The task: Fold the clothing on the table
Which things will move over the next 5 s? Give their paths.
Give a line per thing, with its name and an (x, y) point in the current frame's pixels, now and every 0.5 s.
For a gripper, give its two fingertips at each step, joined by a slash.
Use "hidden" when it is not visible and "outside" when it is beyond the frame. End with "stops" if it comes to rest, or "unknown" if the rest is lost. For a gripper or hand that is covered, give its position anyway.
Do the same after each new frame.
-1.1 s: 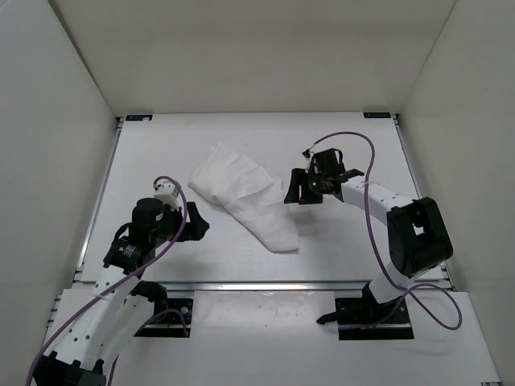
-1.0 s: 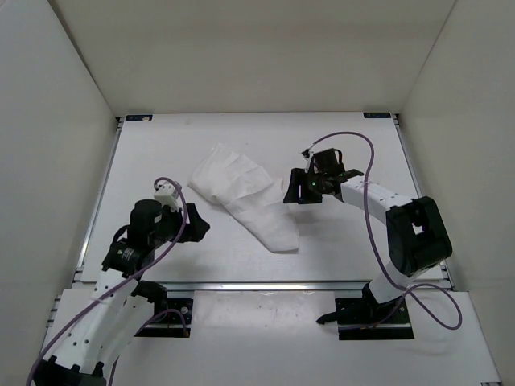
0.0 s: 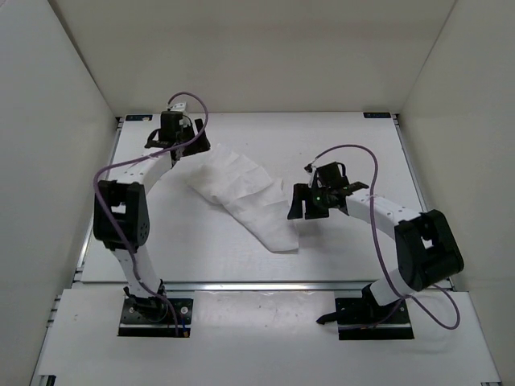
white pleated skirt: (245, 197) (246, 189) (248, 171) (255, 191) (259, 209) (260, 211) (260, 211) (260, 208) (259, 173) (255, 129) (260, 192)
left gripper: (210, 148)/(200, 121) (213, 155)/(209, 135) (202, 143)/(202, 134) (187, 144)/(187, 139) (204, 162)/(189, 143) (220, 204)/(200, 181) (227, 253)/(212, 224) (227, 257)/(217, 234) (221, 197)/(219, 193) (206, 149)/(205, 144) (213, 233)/(210, 229)
right gripper: (287, 219)/(306, 219) (288, 212)/(303, 213) (294, 190)/(299, 192) (322, 161)/(325, 164) (316, 146)/(329, 149) (312, 207)/(327, 208) (311, 262)/(322, 261) (311, 255)/(315, 255) (305, 197)/(308, 198) (305, 148)/(308, 150) (307, 226)/(310, 227)

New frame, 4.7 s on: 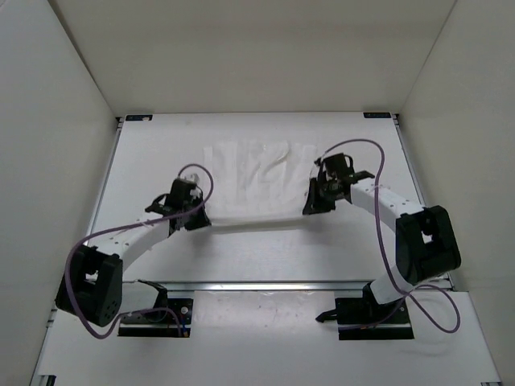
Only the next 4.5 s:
white pleated skirt: (259, 183) (261, 200) (262, 209) (264, 212) (266, 204) (266, 195) (267, 195) (275, 189) (264, 191) (257, 191)
left gripper: (212, 224)/(209, 220) (213, 241)/(211, 237) (215, 237)/(213, 234) (217, 219)/(215, 216) (214, 196)/(203, 183) (213, 196)/(194, 175) (220, 217)/(205, 203) (237, 219)/(234, 215) stops
right gripper: (303, 213)/(306, 215) (310, 237)/(314, 238) (313, 235)/(317, 237) (313, 215)/(316, 218) (315, 195)/(324, 200) (316, 194)/(329, 201) (317, 209)/(322, 214) (329, 184)/(331, 187) (274, 199)/(279, 200) (243, 207)/(249, 208)

